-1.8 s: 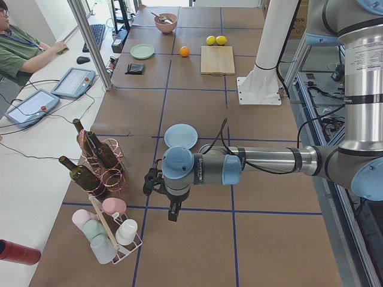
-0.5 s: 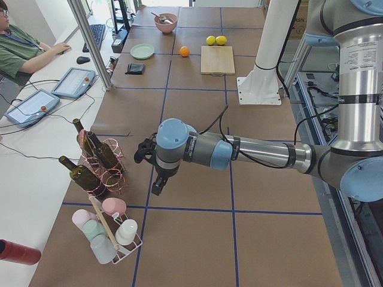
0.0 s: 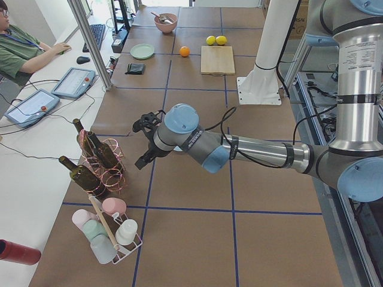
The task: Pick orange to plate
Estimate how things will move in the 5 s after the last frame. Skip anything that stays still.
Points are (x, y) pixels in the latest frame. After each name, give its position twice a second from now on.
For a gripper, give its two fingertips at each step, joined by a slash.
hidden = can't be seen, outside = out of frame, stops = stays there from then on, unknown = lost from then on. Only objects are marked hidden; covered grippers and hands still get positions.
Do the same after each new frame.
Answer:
light blue plate: (181, 137) (181, 137) (181, 137) (181, 137) (181, 137) (181, 137) (177, 124) (172, 108) (172, 98) (176, 93) (180, 88)
robot's left gripper: (141, 166)/(158, 152) (160, 153)/(172, 139) (171, 150)/(175, 138) (178, 153)/(179, 143) (178, 154)/(179, 146) (178, 154)/(178, 148) (178, 149)/(178, 148) (173, 124)/(173, 124) (173, 100)/(173, 99) (179, 97)/(179, 97) (179, 97)/(179, 94)

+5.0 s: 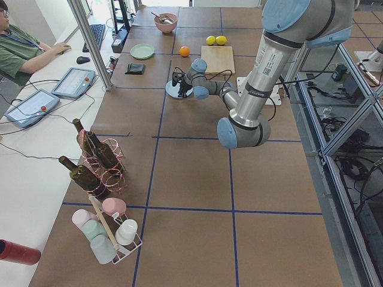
orange fruit: (184, 51) (184, 51) (184, 51) (184, 51) (184, 51) (184, 51) (184, 51) (184, 52) (183, 52) (181, 59) (177, 74)
robot's left gripper: (179, 97)/(179, 95) (175, 96)/(178, 85) (163, 102)/(167, 90) (156, 143)/(163, 128) (167, 194)/(176, 175) (179, 210)/(187, 189) stops
robot's right gripper: (191, 4)/outside (188, 4)/outside (184, 10)/(181, 6) (179, 17)/(176, 13) (176, 26)/(173, 22) (179, 39)/(177, 33) (183, 53)/(181, 47) (184, 56)/(183, 50) (185, 57)/(183, 51) (181, 62)/(180, 56) (176, 79)/(177, 72)

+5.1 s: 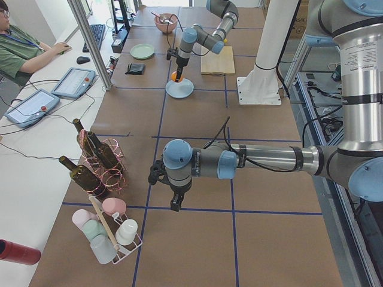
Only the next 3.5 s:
orange fruit: (177, 77) (177, 82) (178, 87) stops
robot's right gripper: (176, 82)/(177, 76) (178, 92)/(180, 84) (177, 91)/(179, 82) (167, 73)/(168, 65) (166, 43)/(164, 37) (177, 23)/(175, 17) (190, 13)/(190, 7) (192, 9)/(192, 4)

